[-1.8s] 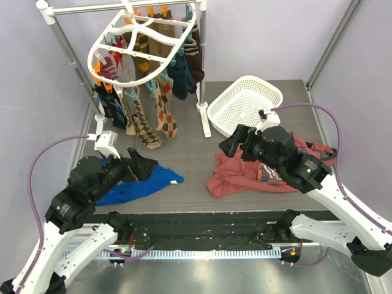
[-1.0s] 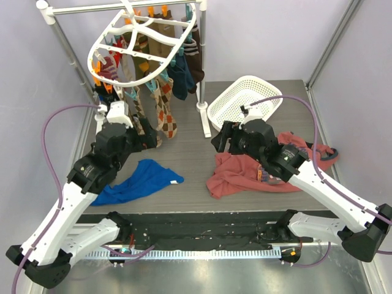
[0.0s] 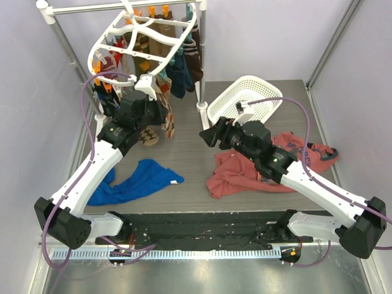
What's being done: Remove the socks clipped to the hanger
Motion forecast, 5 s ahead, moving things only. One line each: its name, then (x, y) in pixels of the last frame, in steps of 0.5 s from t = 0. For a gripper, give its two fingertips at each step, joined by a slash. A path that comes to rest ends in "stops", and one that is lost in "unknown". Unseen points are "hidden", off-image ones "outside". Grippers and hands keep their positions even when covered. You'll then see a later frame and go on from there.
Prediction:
orange argyle sock: (163, 110) (168, 113) (167, 117) (167, 120) (166, 122) (165, 123) (169, 124) (207, 116) (238, 112) (243, 117) (246, 121)
robot's left gripper: (166, 110)/(167, 110) (173, 114)/(173, 114) (167, 118)/(175, 115) (132, 101)/(149, 93) (132, 96)/(148, 88) (141, 90)/(154, 84) (146, 86)/(147, 85) (145, 88)/(147, 87) (135, 93)/(145, 90) (124, 107)/(143, 100) (123, 130)/(145, 123)
robot's right gripper: (201, 133)/(213, 133) (172, 131)/(188, 127) (173, 123)/(173, 123) (172, 127)/(172, 127) (168, 129)/(168, 129) (168, 130)/(168, 130) (170, 131)/(170, 131) (205, 117)/(205, 117) (242, 100)/(247, 101) (212, 100)/(225, 102) (170, 119)/(179, 115)

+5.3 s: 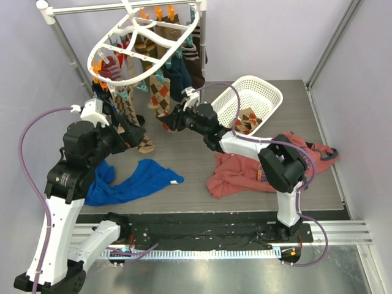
orange argyle sock: (160, 102) (160, 108) (155, 112) (155, 115) (153, 122) (155, 125) (156, 126) (156, 147) (156, 151) (161, 168) (166, 158)
brown checkered sock: (135, 124) (135, 121) (135, 121) (135, 121) (135, 121) (135, 121) (135, 121) (136, 121) (139, 121) stops
robot's left gripper: (123, 135)/(144, 129) (130, 145)/(151, 140) (143, 145)/(161, 143) (155, 139)/(157, 139) (156, 143)/(156, 143) (159, 146)/(159, 146) (159, 147)/(160, 147) (159, 147)/(160, 147) (159, 151)/(159, 151) (165, 154)/(165, 154) (168, 154)/(168, 154)
robot's right gripper: (162, 119)/(166, 117) (160, 119)/(161, 119) (153, 124)/(153, 124) (151, 129)/(152, 129) (152, 104)/(169, 98) (150, 79)/(167, 73) (148, 82)/(162, 76) (152, 77)/(156, 76) (160, 102)/(177, 94) (182, 159)/(192, 144) (168, 163)/(175, 146)

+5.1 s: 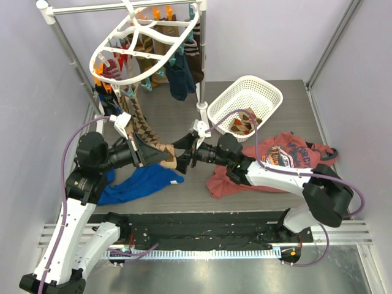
orange argyle sock: (166, 157) (170, 154) (211, 130) (245, 110) (241, 113) stops
brown checkered sock: (141, 121) (140, 121) (141, 121) (141, 121) (141, 122) (141, 122) (144, 122) (152, 122) (155, 125) (159, 125) (159, 124)
brown checkered sock: (125, 112) (125, 112) (125, 112) (125, 112) (125, 112) (125, 112) (126, 113) (131, 115) stops
robot's left gripper: (168, 154)/(168, 154) (162, 153)/(169, 152) (140, 156)/(157, 149) (129, 157)/(148, 148) (124, 151)/(145, 143) (128, 118)/(145, 111) (140, 107)/(141, 107) (148, 112)/(148, 112) (152, 113)/(153, 113) (144, 115)/(153, 110) (131, 96)/(143, 89)
robot's right gripper: (165, 161)/(171, 145) (172, 139)/(173, 139) (243, 88)/(244, 88) (244, 94)/(254, 97) (245, 103)/(255, 106) (224, 121)/(234, 121) (218, 121)/(227, 120) (182, 120)/(193, 113) (149, 134)/(162, 124) (159, 131)/(160, 130) (160, 131)/(160, 131)

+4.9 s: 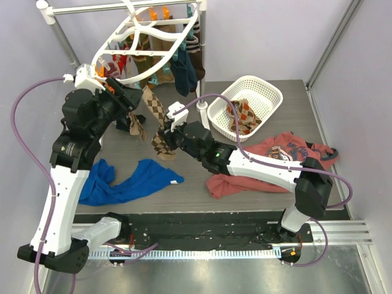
brown checkered sock: (159, 124) (159, 125) (161, 129) (184, 138) (235, 109) (244, 107) (247, 110) stops
brown checkered sock: (134, 115) (134, 115) (131, 115) (131, 115) (133, 115) (131, 116) (130, 114) (131, 114) (131, 114) (137, 115) (146, 117)
robot's left gripper: (129, 97)/(141, 90) (131, 95)/(142, 89) (133, 88)/(135, 87) (132, 89)/(138, 86) (123, 112)/(141, 105) (127, 114)/(142, 109) (135, 112)/(136, 112) (143, 114)/(144, 114) (127, 119)/(139, 114) (140, 114)/(141, 114) (153, 117)/(154, 117)
robot's right gripper: (160, 131)/(161, 131) (160, 131)/(160, 131) (160, 131)/(160, 131) (178, 128)/(178, 128) (240, 96)/(241, 96) (244, 93)/(255, 94) (243, 95)/(256, 97) (198, 115)/(211, 110) (187, 118)/(200, 113) (178, 122)/(190, 116) (150, 130)/(162, 120)

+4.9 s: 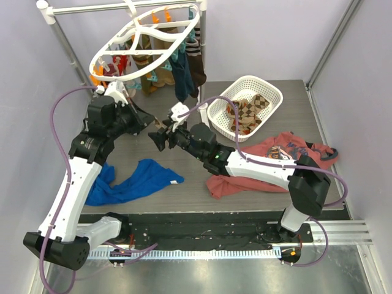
brown checkered sock: (145, 116) (151, 119) (152, 120) (151, 121) (148, 118) (146, 120) (150, 126) (173, 131) (212, 118) (239, 107) (238, 107)
robot's left gripper: (153, 117)/(153, 117) (141, 120)/(152, 115) (112, 100)/(124, 92) (113, 91)/(124, 85) (109, 92)/(121, 85) (113, 90)/(122, 86) (118, 86)/(120, 85) (114, 94)/(129, 88) (107, 114)/(129, 105) (109, 124)/(131, 115) (111, 121)/(131, 113)
robot's right gripper: (150, 132)/(164, 120) (157, 120)/(158, 120) (157, 122)/(158, 121) (155, 124)/(156, 123) (152, 116)/(152, 115) (150, 122)/(150, 121) (150, 122)/(151, 122) (170, 125)/(171, 125) (235, 93)/(236, 93) (244, 95)/(259, 99) (246, 94)/(266, 98)

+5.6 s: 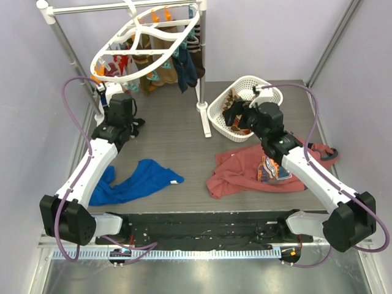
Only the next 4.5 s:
black sports sock: (125, 116) (136, 125) (149, 126) (153, 127) (152, 126) (151, 127) (149, 128) (148, 127) (148, 129) (163, 142)
robot's left gripper: (121, 114)/(122, 114) (132, 115)/(132, 114) (146, 119)/(147, 119) (132, 119)/(143, 115) (104, 101)/(117, 94) (106, 95)/(117, 88) (106, 92)/(119, 86) (112, 87)/(123, 83) (118, 85)/(119, 85) (118, 83)/(119, 83)
robot's right gripper: (224, 112)/(243, 112) (182, 130)/(199, 122) (146, 142)/(161, 128) (157, 129)/(157, 129) (159, 127)/(159, 127) (158, 129)/(158, 129) (154, 133)/(154, 133) (154, 131)/(154, 131) (154, 131)/(155, 131) (170, 134)/(170, 134)

